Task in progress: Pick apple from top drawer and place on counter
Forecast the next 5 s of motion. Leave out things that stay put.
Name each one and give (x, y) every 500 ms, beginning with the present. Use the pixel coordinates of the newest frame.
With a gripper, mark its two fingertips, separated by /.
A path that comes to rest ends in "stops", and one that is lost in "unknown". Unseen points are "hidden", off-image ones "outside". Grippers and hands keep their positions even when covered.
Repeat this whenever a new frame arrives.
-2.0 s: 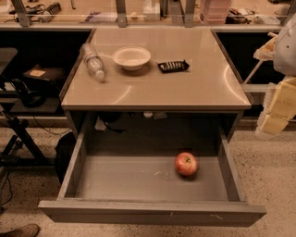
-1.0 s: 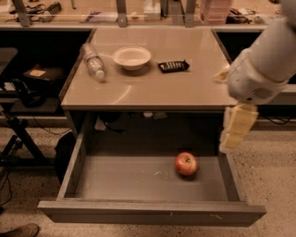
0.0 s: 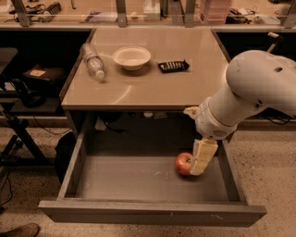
red apple: (186, 164) (186, 164) (186, 164) (186, 164) (186, 164) (186, 164) (186, 164) (186, 164) (186, 164) (188, 161) (193, 152)
robot gripper: (195, 173)/(185, 111) (188, 175)/(176, 118) (185, 176)/(172, 121) (192, 178)/(181, 125) (194, 181)/(182, 130) (192, 185)/(180, 135) (190, 189)/(178, 140) (186, 184)/(177, 147) (182, 179)/(176, 154) (184, 176)/(178, 151) (190, 168)/(183, 140)

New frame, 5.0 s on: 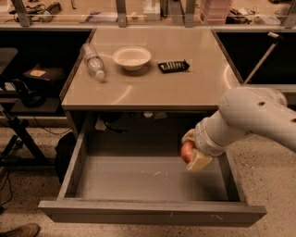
red apple: (193, 152) (192, 134) (192, 116) (191, 97) (195, 75) (199, 57) (201, 51) (216, 59) (214, 62) (209, 62) (208, 62)
robot gripper: (190, 168)/(183, 140) (188, 152)/(181, 122) (187, 136)/(180, 103) (186, 118)/(180, 84) (192, 93)/(189, 62) (198, 74)/(195, 45) (199, 68)/(192, 40) (215, 73)/(207, 47) (212, 75)/(205, 50) (207, 74)/(200, 52) (206, 74)/(200, 51)

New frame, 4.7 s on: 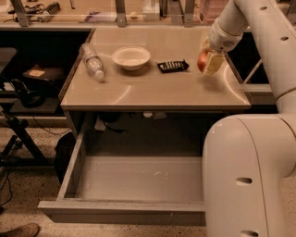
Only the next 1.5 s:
red apple: (209, 62) (208, 62) (210, 65) (211, 69)
robot gripper: (207, 74)/(200, 51) (206, 74)/(200, 51) (206, 77)/(200, 47) (206, 80)/(200, 44)

